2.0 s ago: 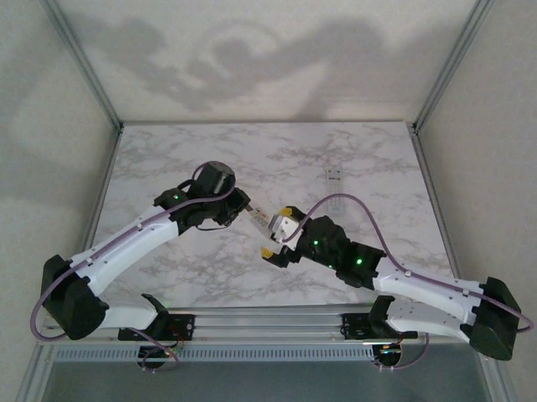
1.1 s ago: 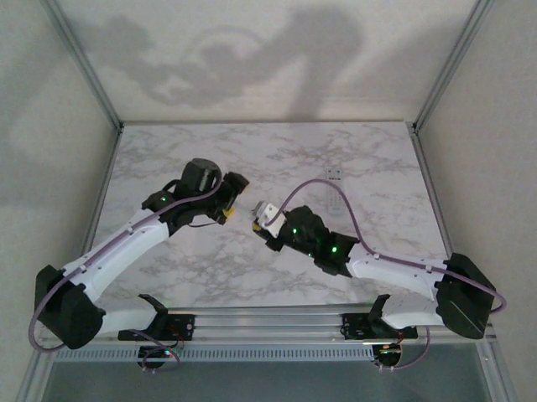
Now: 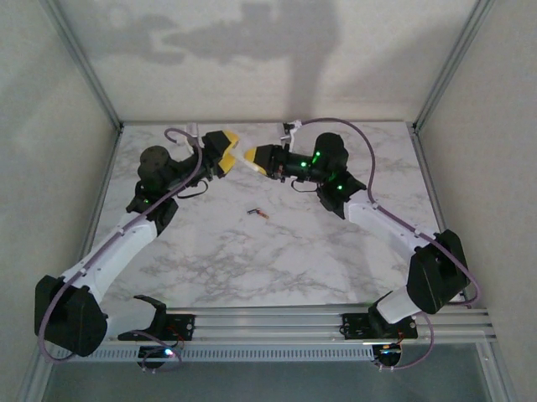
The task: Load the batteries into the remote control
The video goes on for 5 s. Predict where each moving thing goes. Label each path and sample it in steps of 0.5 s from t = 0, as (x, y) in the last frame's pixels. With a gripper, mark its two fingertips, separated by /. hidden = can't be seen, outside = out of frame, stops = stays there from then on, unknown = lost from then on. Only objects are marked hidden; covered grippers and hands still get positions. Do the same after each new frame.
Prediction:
white remote control: (244, 161) (243, 169) (247, 180) (232, 159) (235, 172) (248, 209) (248, 231) (245, 237) (242, 243) (239, 248) hidden
white battery cover: (258, 170) (257, 178) (269, 196) (285, 203) (299, 214) (303, 240) (307, 238) (307, 238) (307, 238) (307, 238) hidden
robot's left gripper: (236, 151)/(236, 137) (238, 143)/(238, 140) (247, 164)/(247, 161) (224, 147)/(225, 144) (231, 160)/(232, 158) (242, 197)/(245, 195) (248, 227)/(251, 225) (250, 238)/(254, 236) (222, 244)/(233, 229) (190, 228)/(210, 211) (187, 225)/(211, 210)
robot's right gripper: (246, 157)/(246, 158) (243, 164)/(244, 166) (255, 184)/(256, 186) (272, 192)/(273, 194) (297, 209)/(299, 210) (297, 234)/(306, 239) (302, 208)/(322, 213) (298, 214)/(318, 217) (295, 217)/(315, 221) (257, 233)/(278, 229) (242, 268)/(259, 250)

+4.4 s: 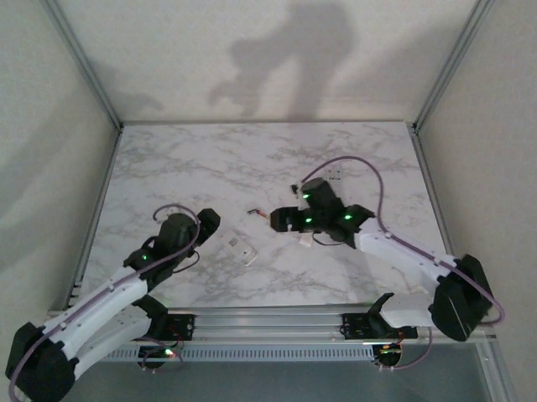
black and copper battery: (263, 214) (263, 214) (263, 214) hidden hidden hidden hidden hidden hidden hidden (253, 248)
robot's left gripper: (196, 232)/(213, 215) (187, 225)/(210, 210) (189, 225)/(213, 211) (191, 225)/(214, 210) (191, 222)/(215, 210) (189, 223)/(213, 212) (191, 227)/(215, 216) (194, 230)/(218, 219) stops
robot's right gripper: (272, 221)/(293, 220) (237, 268)/(255, 251) (248, 263)/(263, 244) (252, 257)/(267, 240) (256, 210)/(275, 203) (255, 216)/(267, 209) (259, 219)/(265, 216) (264, 222)/(266, 222) (253, 237)/(255, 237) (252, 246)/(253, 246) (251, 247)/(253, 247)

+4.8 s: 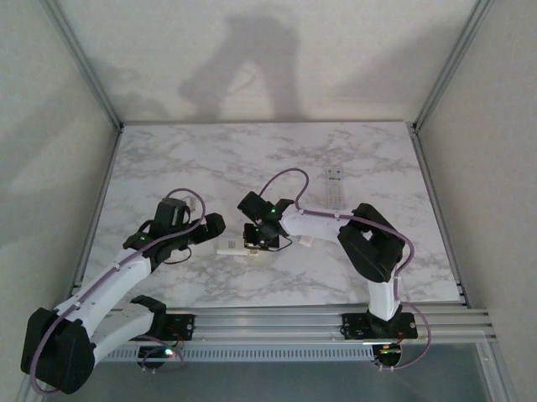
robot's left gripper: (196, 232)/(220, 222) (196, 232)/(220, 222) (196, 233)/(220, 223) (196, 233)/(220, 223) (196, 232)/(220, 223) (200, 241)/(222, 230) (203, 245)/(221, 236) (212, 251)/(223, 246) stops

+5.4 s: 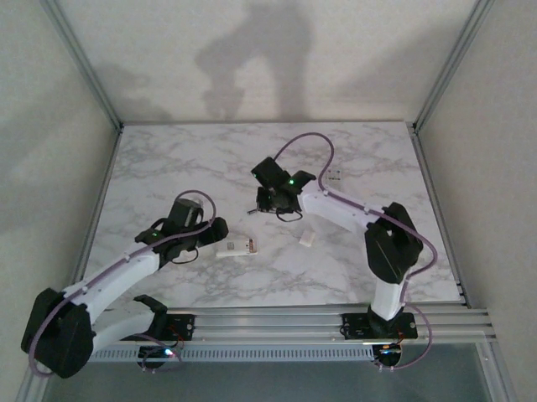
black and copper battery: (253, 211) (252, 211) (252, 211) (249, 212) (249, 215) (248, 219) (248, 218) (248, 219) (252, 219) (260, 217) (256, 240)
robot's right gripper: (264, 204)/(271, 205) (259, 206)/(266, 209) (256, 207)/(262, 211) (256, 207)/(259, 209) (258, 210)/(266, 215) (251, 211)/(262, 221) (246, 214)/(255, 225) (250, 215)/(254, 221) (255, 217)/(255, 218) (267, 203)/(267, 203) (256, 233)/(256, 233)

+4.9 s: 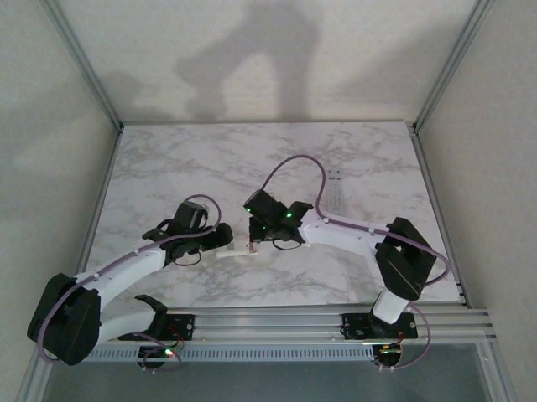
robot's left gripper: (206, 241)/(228, 234) (211, 247)/(225, 242) (215, 249)/(226, 246) stops
robot's right gripper: (259, 230)/(259, 230) (256, 235)/(256, 235) (255, 238)/(255, 238) (253, 241)/(258, 242) (252, 241)/(260, 241) (255, 235)/(261, 235) (255, 236)/(258, 237) (255, 239)/(257, 239) stops

